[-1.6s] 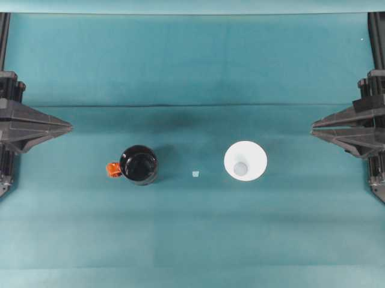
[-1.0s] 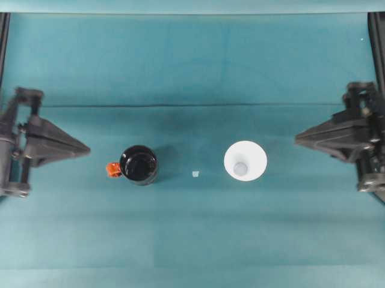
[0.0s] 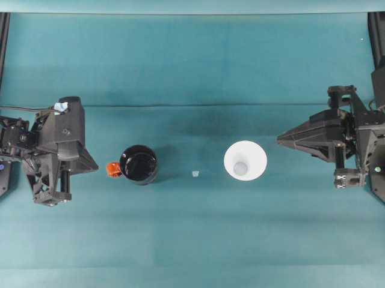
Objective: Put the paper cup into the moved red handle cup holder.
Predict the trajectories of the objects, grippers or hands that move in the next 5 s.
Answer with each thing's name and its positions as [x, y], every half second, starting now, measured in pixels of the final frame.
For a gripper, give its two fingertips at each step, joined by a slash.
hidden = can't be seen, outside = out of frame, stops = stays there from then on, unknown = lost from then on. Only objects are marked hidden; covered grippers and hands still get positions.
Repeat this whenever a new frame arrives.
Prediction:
black cup holder with red handle: [137, 165] [137, 165] [137, 165] [137, 165] [137, 165] [137, 165] [138, 167] [142, 169] [148, 165] [171, 167] [181, 166]
robot's left gripper: [99, 168]/[99, 169] [99, 153]/[100, 189] [110, 157]/[112, 195] [121, 147]/[123, 183] [120, 149]/[123, 185] [120, 150]/[123, 184] [118, 167]/[118, 177] [123, 171]/[123, 181] [126, 163]/[126, 174] [153, 164]/[152, 175] [165, 160]/[164, 171]

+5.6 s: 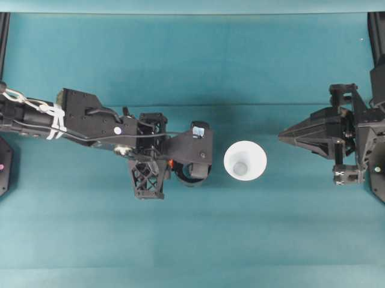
robot's left gripper: [170, 164]/[169, 174] [171, 166]/[170, 176] [170, 157]/[168, 184] [168, 154]/[165, 188] [135, 141]/[131, 180] [101, 142]/[94, 182] [97, 145]/[92, 184] [92, 144]/[87, 184] stops
robot's right gripper: [282, 135]/[282, 135] [282, 135]/[282, 135] [282, 135]/[282, 135] [282, 136]/[282, 136] [281, 139]/[281, 139] [277, 124]/[277, 124] [269, 125]/[275, 113] [244, 147]/[261, 110] [243, 154]/[259, 118] [243, 162]/[260, 128] [246, 157]/[253, 140]

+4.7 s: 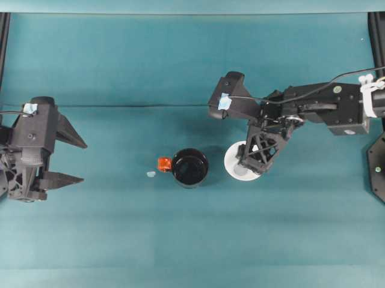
white paper cup: [245, 161] [245, 161] [241, 163] [224, 156] [207, 149] [194, 155] [188, 165] [189, 167] stops
robot's right gripper: [243, 162]/[259, 128] [248, 152]/[249, 148] [244, 152]/[244, 152] [239, 137]/[239, 137] [210, 133]/[210, 133] [194, 139]/[194, 139] [194, 151]/[194, 151] [191, 152]/[191, 152] [187, 157]/[191, 146] [176, 166]/[189, 133] [187, 145]/[197, 106]

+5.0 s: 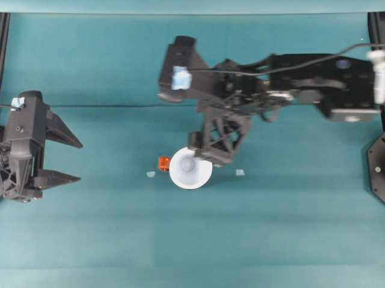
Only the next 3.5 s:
robot's right gripper: [187, 145]/[197, 106] [214, 147]/[222, 106] [239, 146]/[245, 105] [242, 148]/[248, 107] stops

